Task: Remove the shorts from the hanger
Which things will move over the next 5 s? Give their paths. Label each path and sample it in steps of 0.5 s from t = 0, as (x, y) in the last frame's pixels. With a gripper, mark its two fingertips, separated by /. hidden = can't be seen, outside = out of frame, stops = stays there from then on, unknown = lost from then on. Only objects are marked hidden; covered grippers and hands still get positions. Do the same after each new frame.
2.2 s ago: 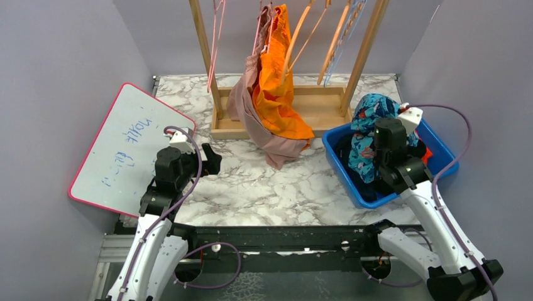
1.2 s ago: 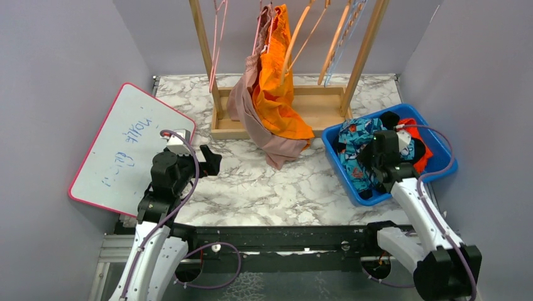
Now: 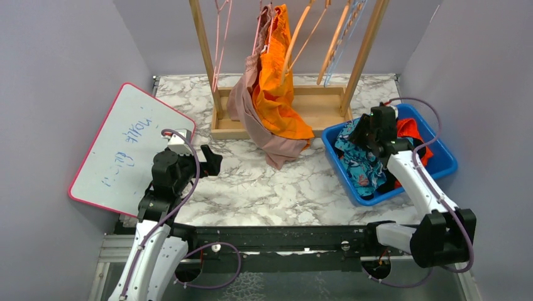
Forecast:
orange shorts: (279, 91) (279, 91) (279, 91) (279, 91) (279, 91) (279, 91) (283, 91) (288, 91) stops
pink wire hanger: (272, 32) (272, 32) (272, 32) (272, 32) (272, 32) (272, 32) (279, 31) (292, 31) (298, 31) stops
robot's right gripper: (351, 135)/(362, 141) (328, 139)/(340, 139) (271, 171)/(283, 163) (256, 123)/(269, 117) (246, 85)/(265, 81) (261, 74)/(276, 72) (273, 72)/(283, 71) (279, 66)/(289, 64) (279, 64)/(289, 61) (279, 60)/(289, 56) (285, 53)/(295, 49)

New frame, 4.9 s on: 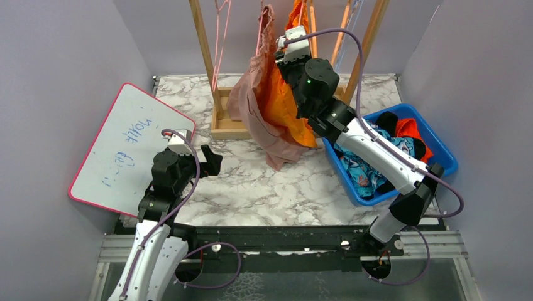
orange shorts: (291, 88) (290, 96) (290, 105) (294, 123) (302, 140) (304, 159) (298, 169) (293, 175) (290, 177) stops
pink wire hanger: (297, 27) (294, 41) (291, 58) (297, 84) (305, 106) (291, 131) (269, 149) (254, 160) (246, 167) stops
dusty pink shorts: (260, 104) (259, 103) (259, 102) (258, 102) (257, 98) (256, 91) (254, 85) (250, 84) stops
robot's left gripper: (198, 156)/(221, 156) (198, 156)/(221, 156) (198, 156)/(221, 156) (198, 156)/(221, 156) (198, 156)/(221, 156) (198, 156)/(221, 156) (195, 155)/(219, 155) (205, 152)/(227, 156) (226, 153)/(237, 158) (231, 152)/(235, 153) (232, 151)/(233, 151)
robot's right gripper: (284, 53)/(295, 49) (280, 62)/(291, 57) (286, 88)/(295, 82) (294, 123)/(302, 116) (332, 132)/(341, 125) (331, 157)/(336, 147) (281, 183)/(283, 175) (270, 183)/(272, 176) (268, 191)/(269, 184) (268, 194)/(269, 187) (268, 195)/(269, 188)

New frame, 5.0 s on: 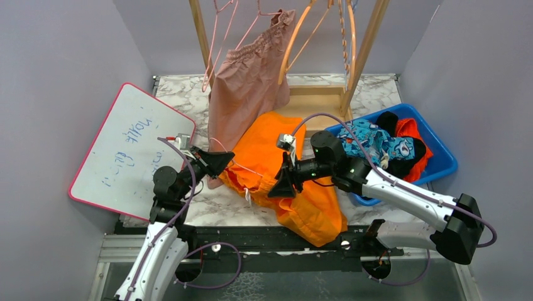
orange shorts: (288, 177) (282, 177) (268, 176) (265, 184) (265, 184) (265, 184) (265, 184) (265, 189) stops
pink wire hanger: (243, 170) (236, 160) (227, 153) (230, 169) (231, 170) (231, 171) (231, 173) (232, 168) (235, 169) stops
robot's left gripper: (232, 151)/(233, 151) (222, 139)/(222, 139) (212, 143)/(212, 143) (218, 154)/(218, 154) (219, 156)/(219, 156) (219, 157)/(219, 157) (219, 158)/(219, 158) (213, 156)/(213, 156) stops
robot's right gripper: (268, 195)/(269, 188) (268, 174)/(271, 167) (265, 160)/(276, 152) (271, 167)/(283, 159) (260, 169)/(267, 164) (255, 172)/(262, 166) (257, 169)/(257, 169) (284, 159)/(284, 159) (292, 169)/(292, 169) (282, 176)/(289, 171) (280, 180)/(294, 167)

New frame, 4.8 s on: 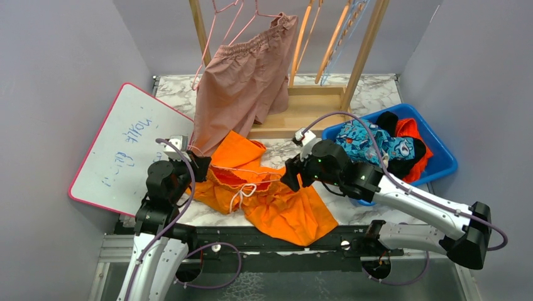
pink wire hanger: (235, 173) (235, 173) (234, 174) (237, 172) (249, 165) (261, 157) (270, 164) (288, 156) (287, 135) (283, 107) (279, 89)
robot's left gripper: (209, 157)/(209, 157) (214, 156)/(215, 156) (217, 156)/(217, 156) (215, 156)/(219, 156) (207, 154)/(226, 158) stops
robot's right gripper: (281, 179)/(294, 168) (271, 180)/(282, 166) (260, 187)/(265, 178) (262, 185)/(262, 185) (277, 182)/(277, 182) (290, 176)/(290, 176) (304, 186)/(304, 186) (317, 179)/(317, 179) (315, 164)/(315, 164) (296, 139)/(296, 139) (276, 123)/(276, 123)

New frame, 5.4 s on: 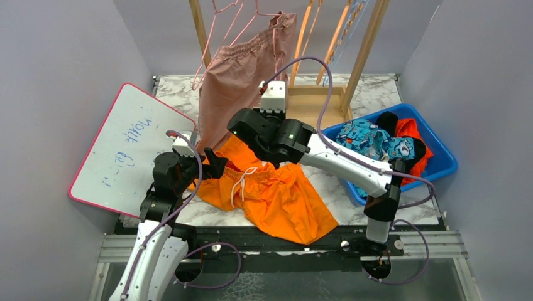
pink wire hanger: (277, 75) (283, 57) (289, 43) (288, 41) (286, 44) (278, 64) (270, 83) (274, 103) (281, 123) (278, 136) (255, 143)
robot's right gripper: (274, 115)/(274, 115) (279, 77)/(279, 77) (285, 74)/(285, 74) (286, 88)/(286, 88) (284, 88)/(284, 88) (274, 92)/(274, 92) (273, 127)/(273, 127) (295, 167)/(295, 167) (290, 176)/(290, 176) (294, 179)/(295, 179) (271, 199)/(271, 199)

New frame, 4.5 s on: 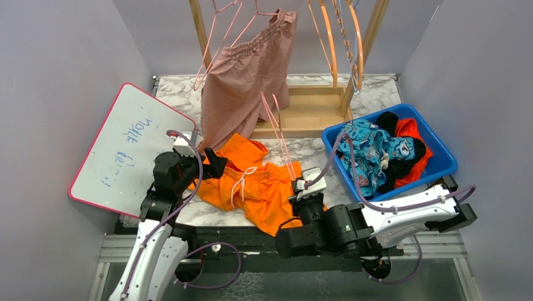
pink wire hanger: (279, 136) (256, 142) (253, 142) (280, 130) (289, 99) (295, 71) (301, 44) (303, 27) (296, 33) stops
robot's right gripper: (294, 179)/(294, 179) (273, 199)/(273, 199) (283, 174)/(283, 174) (301, 168)/(301, 168) (307, 120)/(307, 120) (309, 85)/(309, 85) (308, 67)/(308, 67) (305, 68)/(306, 68) (297, 86)/(321, 79) (281, 165)/(289, 150) (271, 188)/(286, 175)

